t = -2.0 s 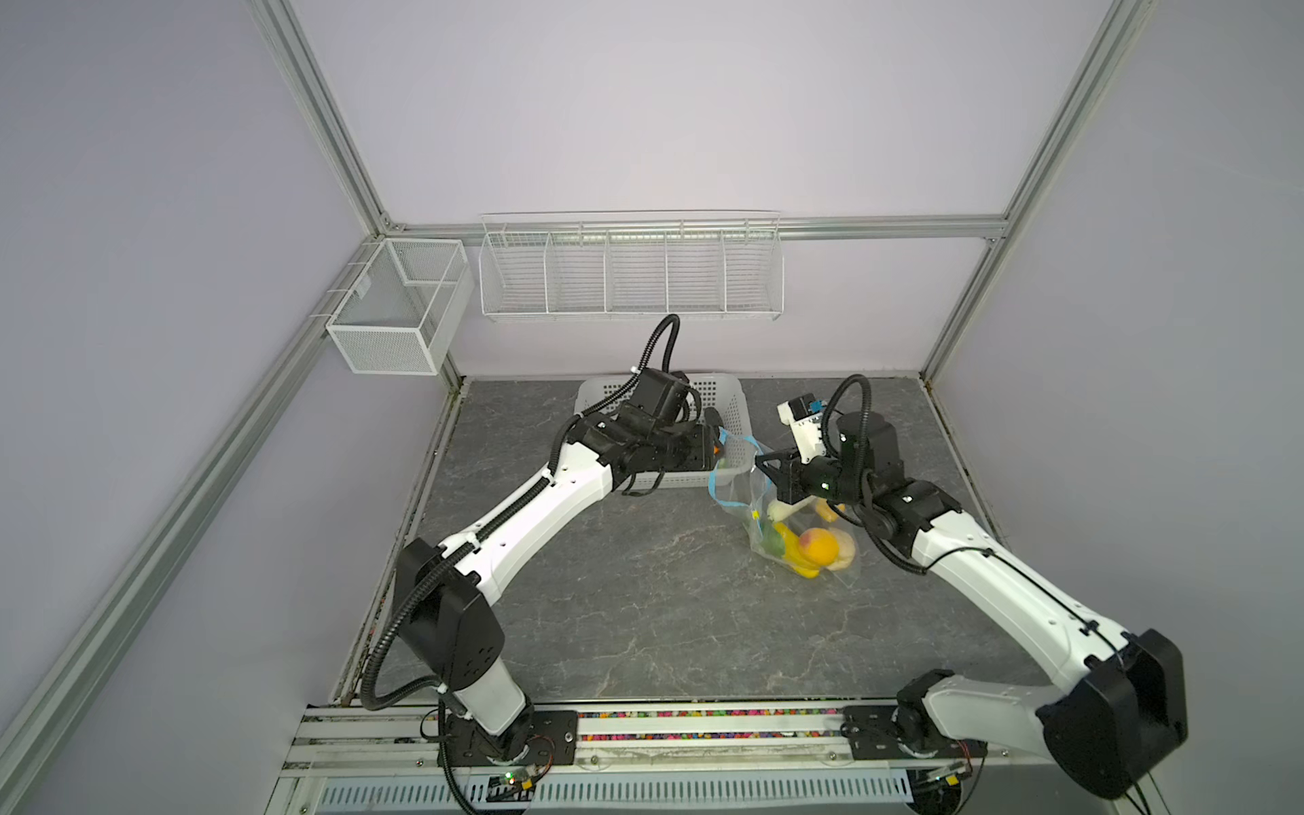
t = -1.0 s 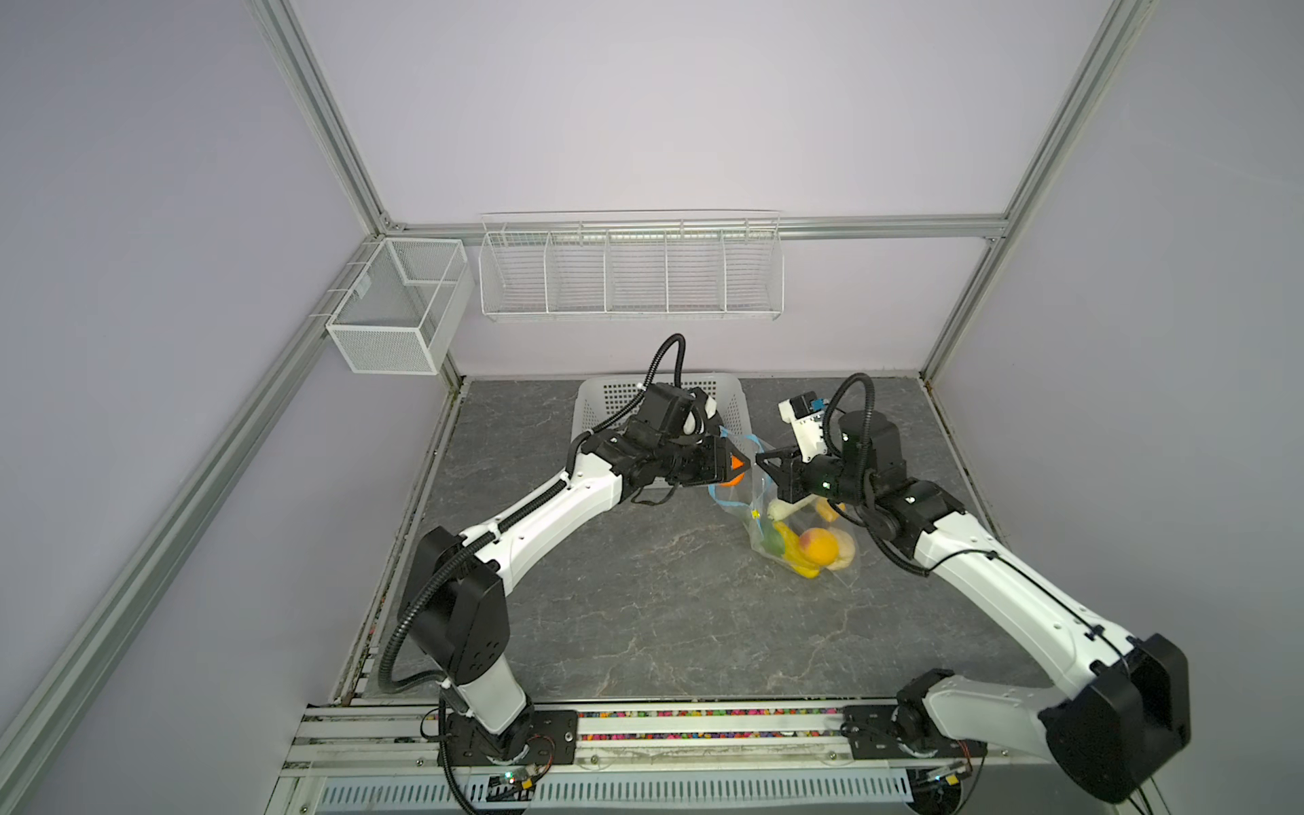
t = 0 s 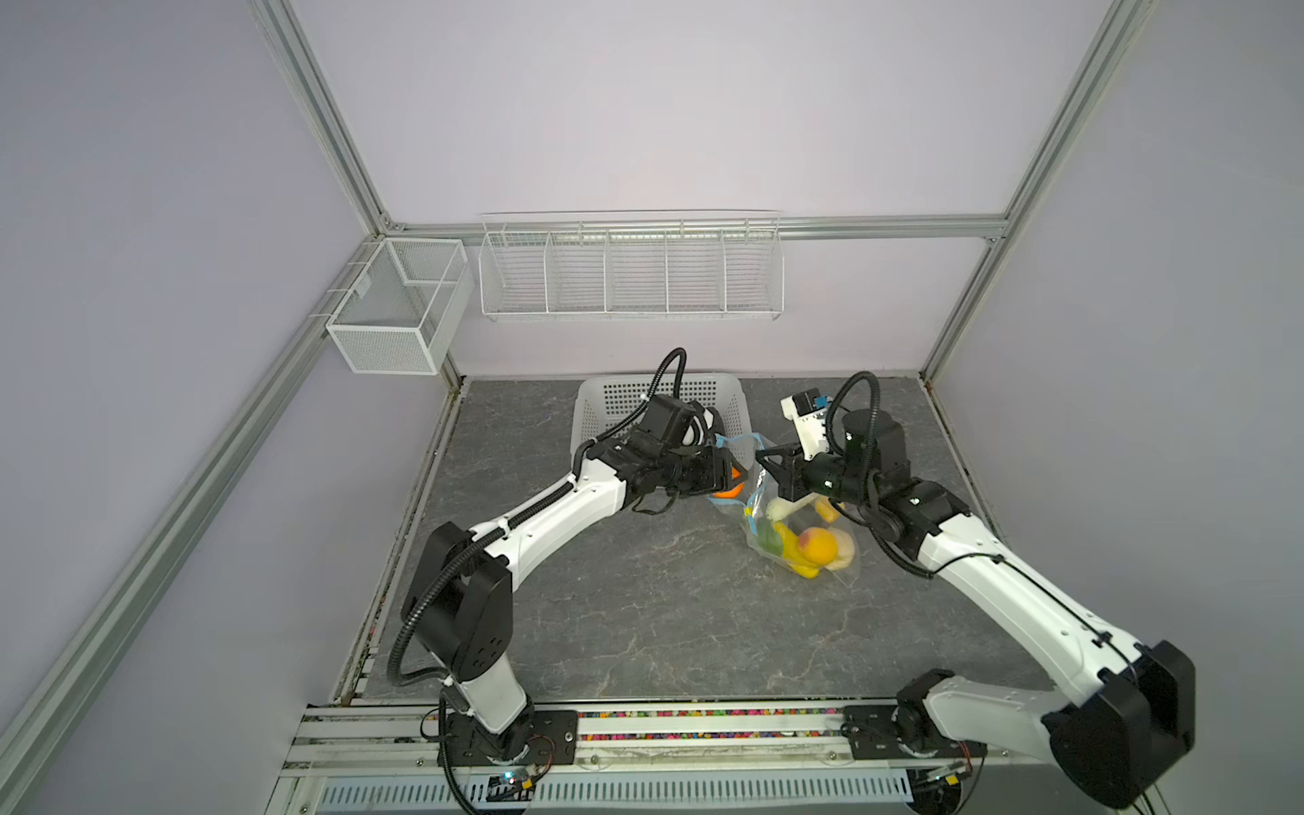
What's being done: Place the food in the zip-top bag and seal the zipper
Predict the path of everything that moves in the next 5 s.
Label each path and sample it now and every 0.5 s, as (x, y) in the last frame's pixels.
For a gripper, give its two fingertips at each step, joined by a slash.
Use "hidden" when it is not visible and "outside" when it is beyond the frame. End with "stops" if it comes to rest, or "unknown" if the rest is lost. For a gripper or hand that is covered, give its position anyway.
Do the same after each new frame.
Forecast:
orange fruit: (729, 483) (766, 527) (781, 542) stops
left gripper: (744, 471)/(733, 493) (744, 468)/(732, 489) (718, 445)/(709, 465) (689, 421)/(682, 439) (699, 407)/(691, 424) (711, 412)/(699, 428) (725, 424)/(705, 432) (725, 432)/(705, 438) (722, 432)/(705, 436) (705, 431)/(689, 435) (698, 421)/(682, 426)
right gripper: (756, 452)/(758, 458) (756, 452)/(758, 458) (761, 451)/(763, 457) (769, 450)/(771, 456) (782, 448)/(784, 454) stops

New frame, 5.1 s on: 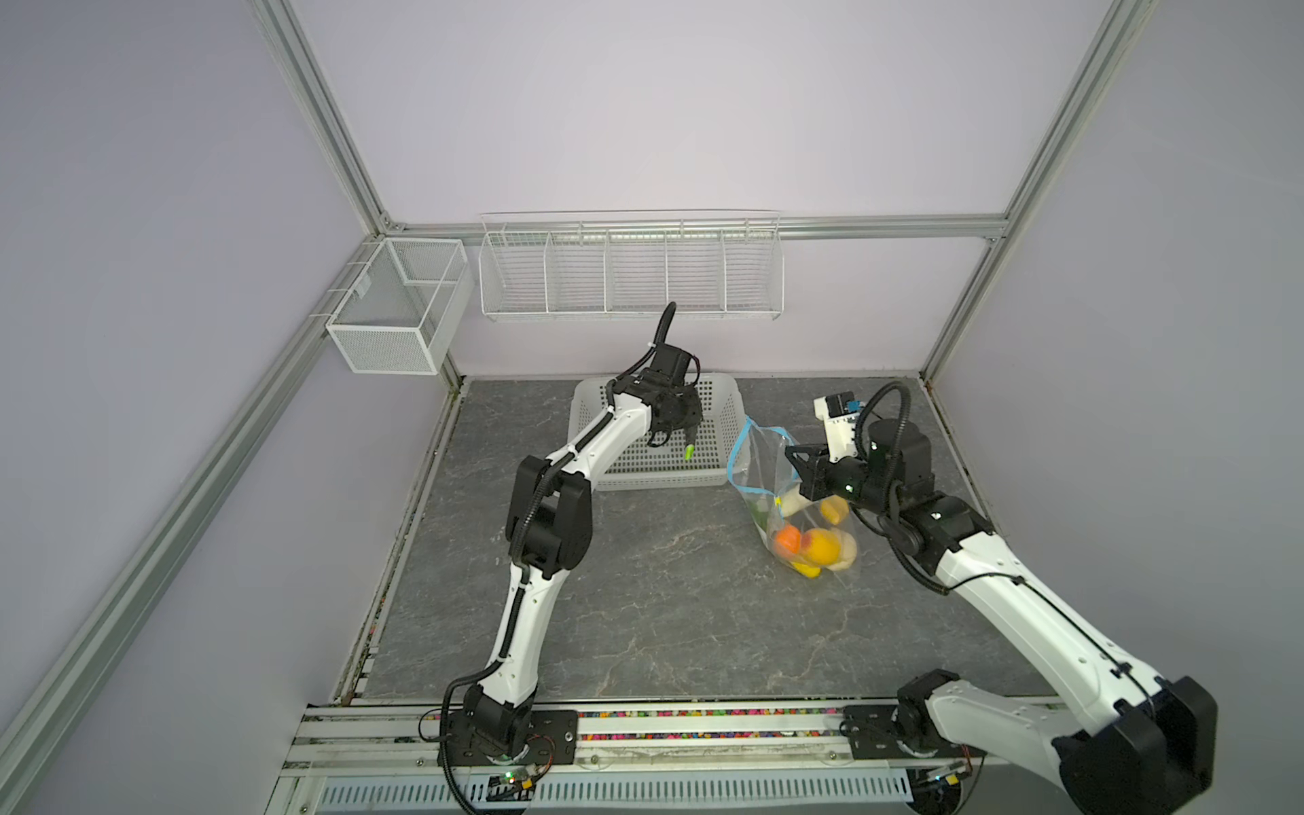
dark eggplant with green stem: (691, 426) (689, 422) (690, 426) (692, 439) (694, 461) (698, 477) (705, 484) (711, 489) (713, 483) (715, 477) (718, 473)
left gripper: (699, 418)/(683, 424) (697, 411)/(683, 419) (698, 412)/(685, 421) (700, 422)/(688, 433) (703, 441)/(692, 454) (708, 455)/(698, 470) (714, 463)/(705, 477) (719, 469)/(711, 483) (721, 464)/(713, 478) stops
right gripper: (784, 446)/(786, 452) (778, 446)/(780, 452) (770, 446)/(773, 452) (765, 446)/(767, 452) (763, 446)/(765, 452) (759, 447)/(761, 453) (753, 448)/(755, 454) stops

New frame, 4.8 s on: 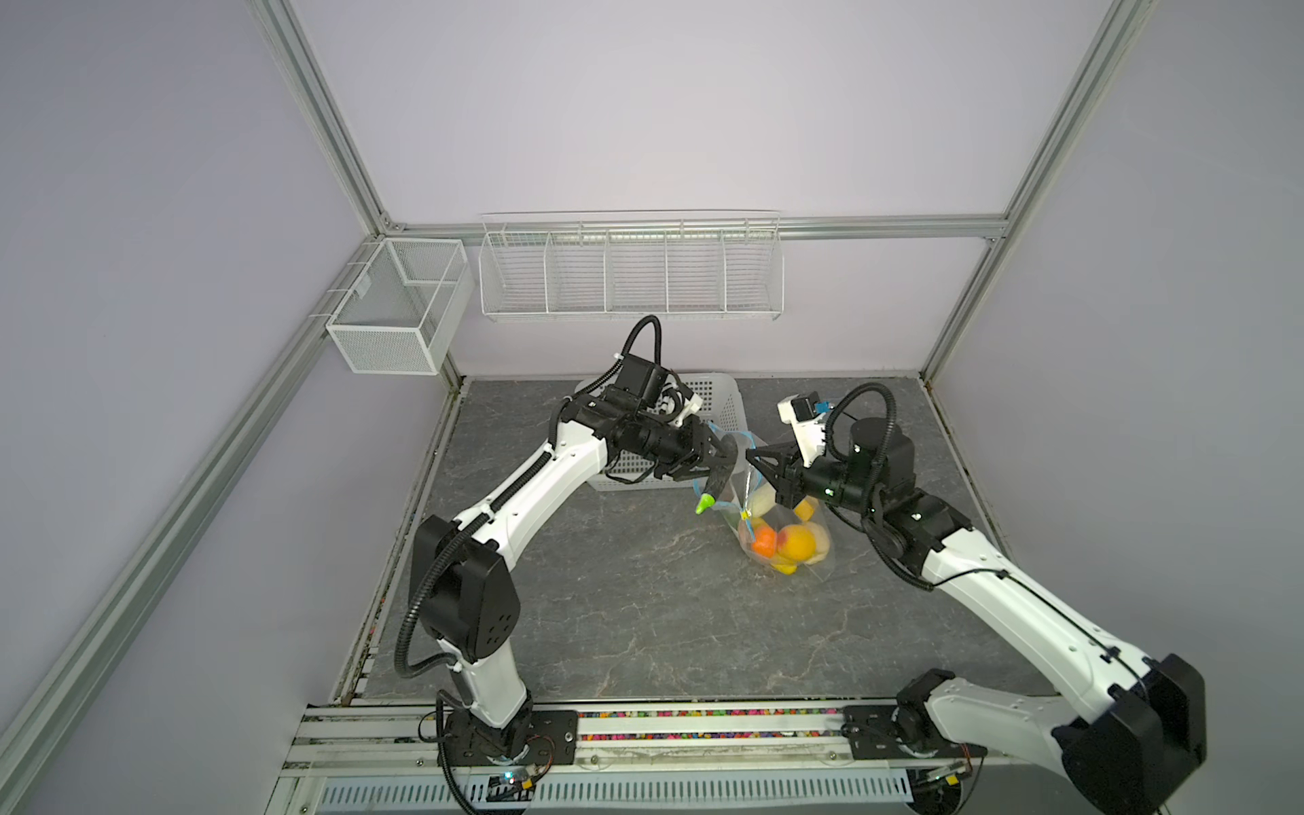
clear zip-top bag with blue zipper: (768, 509) (768, 509) (766, 509) (765, 508) (764, 507) (764, 507) (751, 509) (711, 512) (685, 517) (685, 520) (697, 518)
orange fruit: (764, 540) (764, 540) (764, 542) (764, 542) (764, 542) (764, 542) (753, 547) (711, 560) (694, 570) (702, 571) (705, 568)
dark eggplant with green stem: (717, 471) (719, 476) (748, 505) (756, 513) (760, 515) (760, 515) (748, 528) (709, 538) (685, 544) stops
yellow banana: (780, 556) (780, 556) (780, 556) (780, 556) (780, 556) (780, 556) (761, 561) (696, 563) (676, 571) stops
yellow-red mango: (797, 542) (797, 542) (797, 542) (797, 542) (797, 542) (797, 542) (783, 546) (734, 553) (711, 559) stops
left gripper: (725, 454)/(717, 469) (730, 456)/(717, 476) (738, 463)/(713, 481) (720, 460)/(696, 476) (712, 461)/(694, 475) (710, 467)/(702, 475) (703, 469)/(699, 475) (682, 474)/(679, 480) (662, 487)/(660, 493) (661, 488)/(659, 494) (670, 475)/(668, 481)
right gripper: (746, 450)/(748, 456) (746, 450)/(748, 456) (746, 450)/(748, 456) (746, 452)/(748, 458) (746, 452)/(748, 458) (747, 452)/(749, 458) (748, 457)/(750, 463) (731, 462)/(733, 468) (697, 461)/(699, 467) (681, 459)/(685, 467) (738, 448)/(727, 475)

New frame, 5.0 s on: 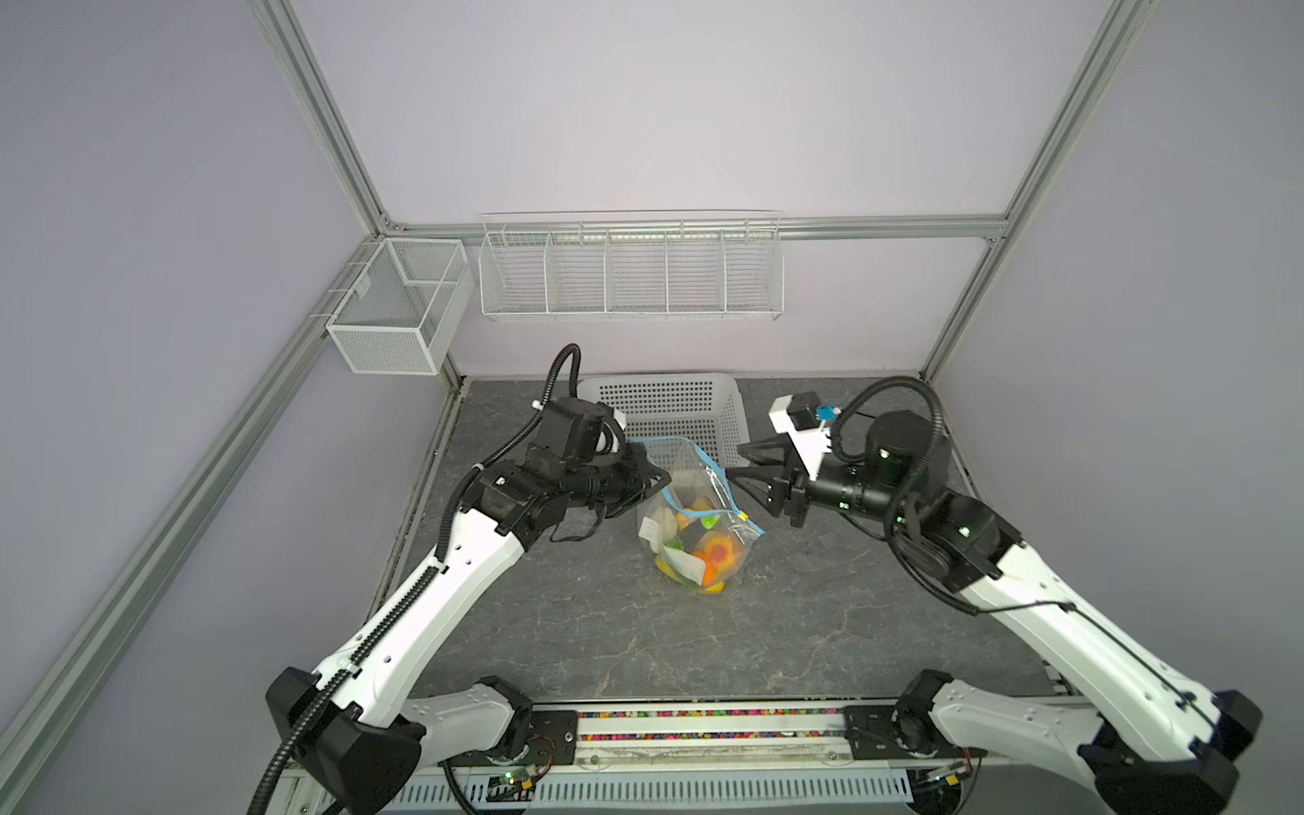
orange fruit: (705, 568) (707, 564) (707, 564) (723, 558) (728, 553) (714, 552) (716, 548) (718, 547) (720, 544) (720, 538) (719, 534)
yellow banana: (685, 573) (687, 570) (687, 570) (704, 575) (706, 581) (692, 582) (701, 579) (702, 578) (705, 575) stops
yellow-red mango: (717, 552) (719, 546) (719, 548) (733, 544) (734, 541) (718, 541) (722, 536) (724, 535) (726, 532) stops
left gripper: (670, 475)/(668, 481) (677, 465)/(672, 473) (677, 465)/(672, 473) (666, 468)/(662, 476) (654, 471)/(650, 479) (646, 456)/(635, 476) (656, 436)/(631, 472) (702, 453)/(662, 491) (729, 474)/(685, 501) (727, 478)/(689, 499) (731, 480)/(700, 498)
right gripper: (738, 448)/(727, 475) (770, 515)/(754, 538) (754, 513)/(752, 522) (741, 492)/(742, 499) (729, 475)/(730, 481) (722, 475)/(723, 481) (722, 474)/(724, 480) (728, 472)/(730, 478) (733, 469)/(735, 475) stops

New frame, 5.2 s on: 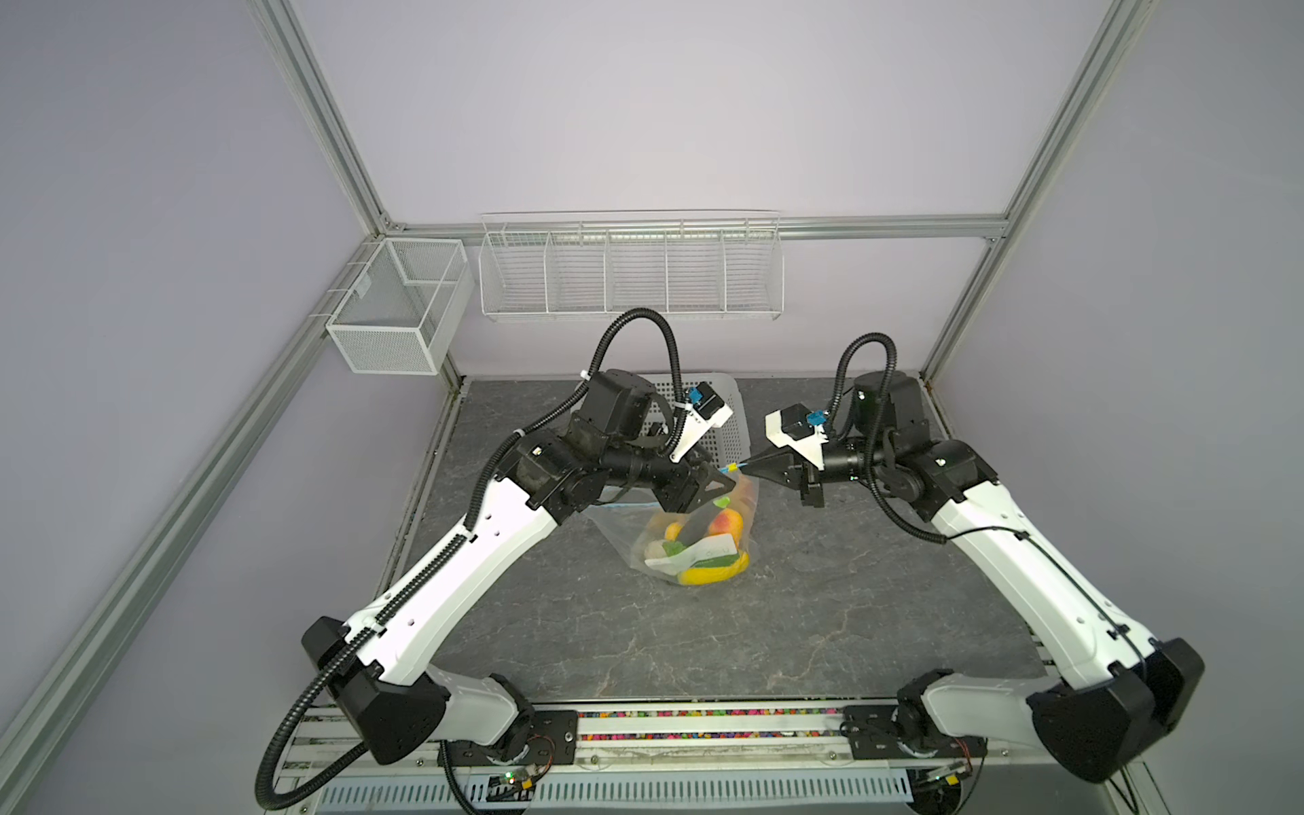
left gripper: (736, 481)/(707, 499) (742, 471)/(713, 489) (742, 467)/(715, 483) (742, 467)/(717, 481) (738, 465)/(723, 475) (727, 469)/(717, 479) (742, 465)/(729, 475) (746, 463)/(738, 471) (739, 464)/(732, 471) (731, 465)/(727, 471) (710, 473)/(706, 479)

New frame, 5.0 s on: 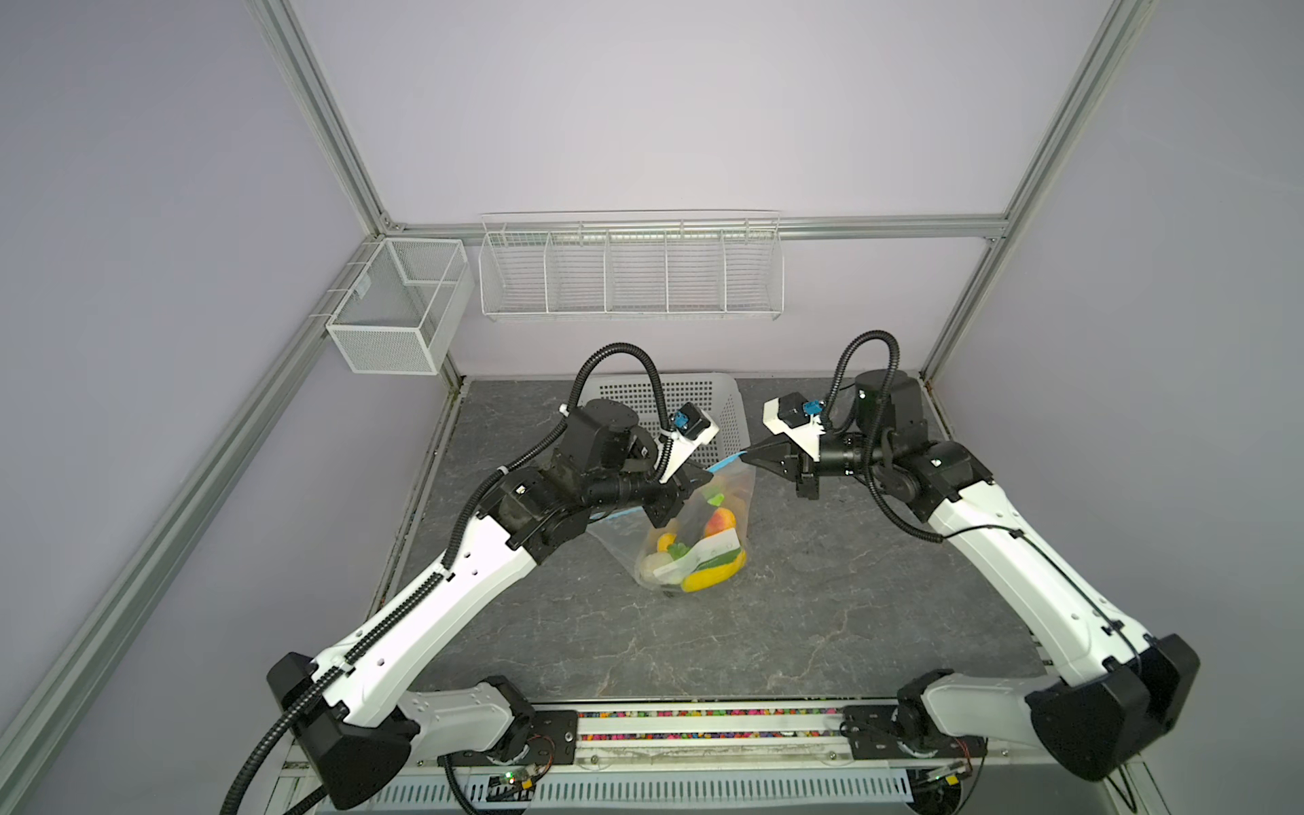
orange fruit: (715, 532) (711, 532) (707, 532) (704, 532) (703, 532) (703, 531) (703, 531) (703, 530) (703, 531) (703, 537) (691, 542)
yellow banana: (713, 573) (710, 574) (709, 575) (705, 573) (703, 573) (705, 573) (705, 573) (705, 573) (707, 573) (702, 579) (687, 583)
yellow-red mango: (721, 522) (717, 522) (713, 522) (709, 522) (707, 522) (709, 521) (709, 520) (709, 519) (709, 519) (709, 526) (697, 532)
left gripper: (711, 473)/(707, 479) (693, 481)/(689, 487) (670, 495)/(666, 501) (647, 505)/(643, 511) (630, 511)/(626, 518) (629, 519)/(623, 528) (652, 516)/(638, 537) (670, 512)/(652, 540) (656, 505)/(652, 513) stops
right gripper: (740, 454)/(742, 460) (740, 452)/(742, 458) (742, 448)/(744, 454) (740, 443)/(742, 449) (740, 440)/(742, 446) (739, 440)/(741, 446) (737, 439)/(739, 445) (736, 438)/(738, 445) (737, 440)/(737, 454) (728, 443)/(728, 489) (693, 452)/(693, 491)

